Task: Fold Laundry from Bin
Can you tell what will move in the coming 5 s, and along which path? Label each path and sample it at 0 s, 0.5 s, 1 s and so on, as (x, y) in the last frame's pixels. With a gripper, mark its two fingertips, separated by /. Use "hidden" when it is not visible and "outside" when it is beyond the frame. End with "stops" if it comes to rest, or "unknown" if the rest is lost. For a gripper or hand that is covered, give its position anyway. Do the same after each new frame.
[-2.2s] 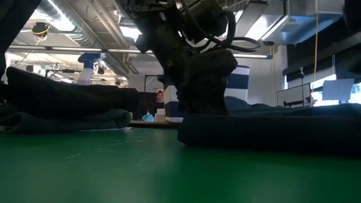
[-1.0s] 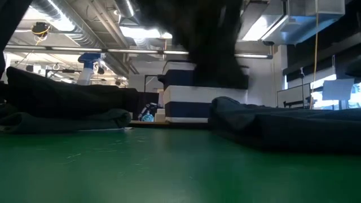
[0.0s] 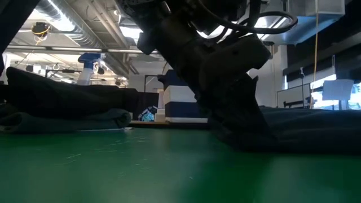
dark blue jeans: (290, 128) (289, 128) (289, 127) (289, 126) (289, 126) (289, 127) (289, 128) (287, 127) (285, 118) (280, 96) (275, 74)
robot's left gripper: (250, 158)/(258, 160) (249, 158)/(257, 160) (243, 161)/(250, 164) (254, 154)/(262, 155) (274, 85)/(281, 78) (266, 117)/(278, 115) (255, 140)/(265, 149) (253, 142)/(254, 143) (242, 98)/(243, 97) outside outside

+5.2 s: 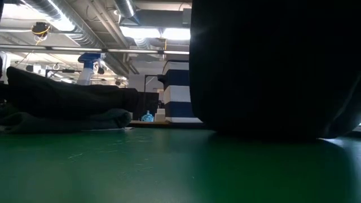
dark blue jeans: (274, 65) (262, 68) (239, 81) (220, 134) stops
robot's left gripper: outside outside (135, 3)/outside (179, 9)/outside (182, 52)/(185, 44) (183, 54)/(187, 47) (182, 55)/(188, 49) (182, 55)/(187, 50) (182, 55)/(187, 51) (181, 55)/(186, 52) (185, 60)/(189, 56)
robot's right gripper: outside outside outside (342, 14)/(331, 34) (290, 68)/(294, 71) (268, 78)/(274, 83) (265, 100)/(270, 102) (259, 93)/(263, 100) (258, 102)/(261, 109) (258, 102)/(263, 110) (256, 88)/(260, 95)

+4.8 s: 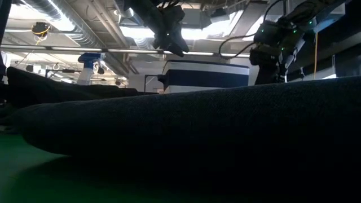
dark blue jeans: (220, 134) (220, 134) (220, 134) (220, 134) (220, 134) (221, 133) (222, 132) (223, 132) (223, 131) (228, 125) (241, 119)
robot's left gripper: (183, 54)/(188, 50) (183, 70)/(187, 65) (173, 61)/(176, 56) (176, 65)/(180, 60) (198, 99)/(205, 91) (210, 108)/(216, 101) (216, 102)/(217, 100) (218, 83)/(218, 82) (218, 83)/(218, 82) (218, 82)/(218, 82) (222, 59)/(222, 58)
robot's right gripper: (255, 91)/(259, 98) (267, 102)/(271, 109) (263, 102)/(267, 109) (267, 103)/(270, 108) (267, 99)/(270, 105) (267, 99)/(269, 105) (272, 100)/(274, 106) (278, 102)/(278, 106) (277, 120)/(275, 124) (272, 115)/(272, 115) (271, 82)/(271, 82)

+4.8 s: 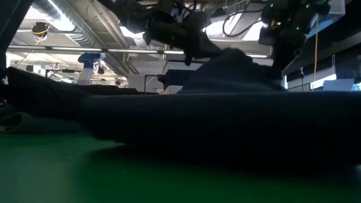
dark blue jeans: (231, 121) (257, 117) (258, 120) (259, 121) (259, 121) (259, 121) (259, 121) (259, 124) (257, 131) (254, 117) (238, 67)
robot's left gripper: (222, 53)/(222, 53) (214, 73)/(215, 73) (207, 82)/(210, 80) (196, 56)/(199, 53) (208, 35)/(212, 28) (208, 15)/(208, 1) (202, 45)/(199, 33) (202, 110)/(198, 116) (195, 150)/(188, 160) (190, 149)/(190, 150) outside
robot's right gripper: (271, 81)/(271, 81) (267, 90)/(267, 90) (267, 99)/(270, 95) (247, 62)/(249, 69) (257, 40)/(256, 51) outside/(268, 22) (329, 41)/(294, 76) (348, 111)/(314, 115) (347, 170)/(312, 150) (320, 152)/(317, 150) outside

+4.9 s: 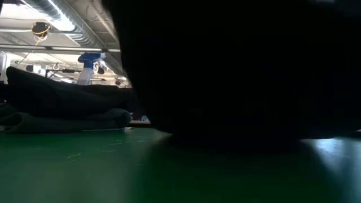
dark blue jeans: (240, 68) (232, 63) (224, 85) (216, 108) (214, 113) (214, 114) (214, 115) (214, 115) (215, 116) (216, 117) (218, 118)
robot's left gripper: (154, 15)/(153, 13) outside (185, 29)/(186, 28) (182, 88)/(182, 87) (174, 84)/(178, 82) (187, 81)/(190, 78) (176, 106)/(180, 104) (171, 84)/(175, 79) (159, 111)/(171, 104) (161, 132)/(174, 126) (170, 130)/(179, 124)
robot's right gripper: outside outside (245, 43)/(244, 45) (227, 96)/(228, 97) (224, 96)/(229, 96) (208, 90)/(212, 95) (210, 112)/(216, 114) (231, 83)/(238, 89) (242, 105)/(251, 115) (240, 119)/(249, 130) (237, 123)/(246, 136)

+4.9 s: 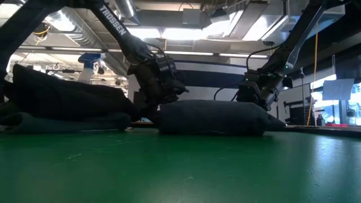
dark blue jeans: (217, 118) (223, 118) (225, 109) (218, 66) (211, 54) (202, 49) (195, 60) hidden hidden hidden hidden
robot's left gripper: (167, 131)/(178, 124) (181, 124)/(183, 123) (187, 96)/(187, 95) (190, 58)/(190, 57) (186, 12)/(187, 11) (182, 33)/(183, 32) (182, 63)/(183, 62) (174, 70)/(177, 69) (163, 44)/(167, 45) (141, 29)/(144, 27) (113, 53)/(117, 49)
robot's right gripper: (238, 123)/(246, 135) (241, 133)/(243, 135) (236, 116)/(236, 117) (227, 79)/(227, 80) (213, 28)/(213, 29) (204, 41)/(205, 42) (212, 76)/(214, 77) (212, 77)/(219, 80) (214, 60)/(220, 63) (195, 35)/(199, 41) (176, 61)/(179, 67)

